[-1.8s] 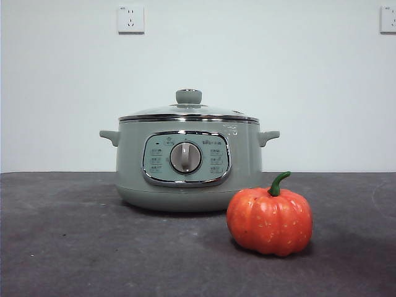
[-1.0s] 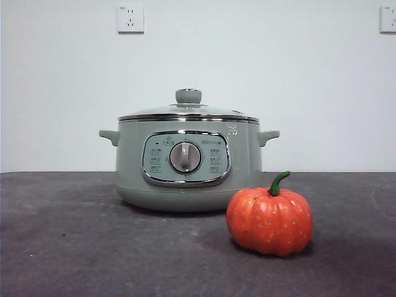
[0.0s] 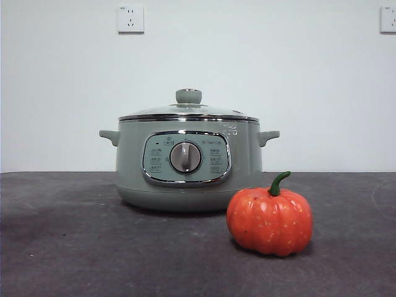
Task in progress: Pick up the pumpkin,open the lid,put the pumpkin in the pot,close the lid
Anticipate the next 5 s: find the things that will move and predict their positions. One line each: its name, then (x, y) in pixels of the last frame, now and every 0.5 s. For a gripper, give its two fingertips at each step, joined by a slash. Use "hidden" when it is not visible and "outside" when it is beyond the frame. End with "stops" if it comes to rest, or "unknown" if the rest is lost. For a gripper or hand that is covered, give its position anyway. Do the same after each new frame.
orange pumpkin with green stem: (270, 220) (270, 220) (270, 220) (270, 220) (270, 220) (275, 221) (310, 109) hidden hidden hidden hidden
left gripper: outside outside outside outside outside outside (28, 12)/(62, 0) (107, 30)/(144, 6) (160, 81)/(197, 67) (170, 95)/(207, 87) (175, 100)/(210, 94)
right gripper: outside outside (386, 55)/(395, 80) (298, 109)/(339, 129) (240, 192)/(302, 191) (240, 226)/(303, 214) (276, 107)/(341, 106) outside outside outside outside

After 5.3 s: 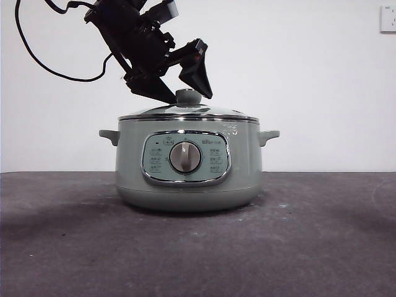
orange pumpkin with green stem: hidden hidden hidden (261, 41) (209, 90) hidden hidden hidden hidden hidden hidden
glass pot lid with knob: (189, 110) (189, 110) (176, 77) (107, 11) hidden hidden hidden hidden (165, 49) (187, 101) (188, 105)
left gripper: (177, 103)/(211, 98) (177, 101)/(201, 99) (166, 66)/(192, 64) outside outside outside outside outside (155, 33)/(181, 28) (176, 88)/(200, 86) (178, 93)/(202, 91)
right gripper: outside outside outside (230, 32)/(287, 45) (185, 103)/(227, 108) (177, 151)/(220, 155) (180, 118)/(229, 123) (200, 37)/(246, 46) outside outside outside

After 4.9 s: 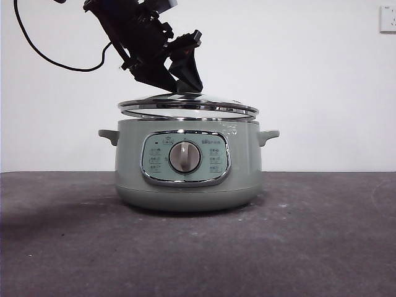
left gripper: (178, 92)/(202, 90) (178, 100)/(202, 98) (177, 100)/(201, 97) (138, 45)/(174, 26) outside outside outside outside outside outside outside

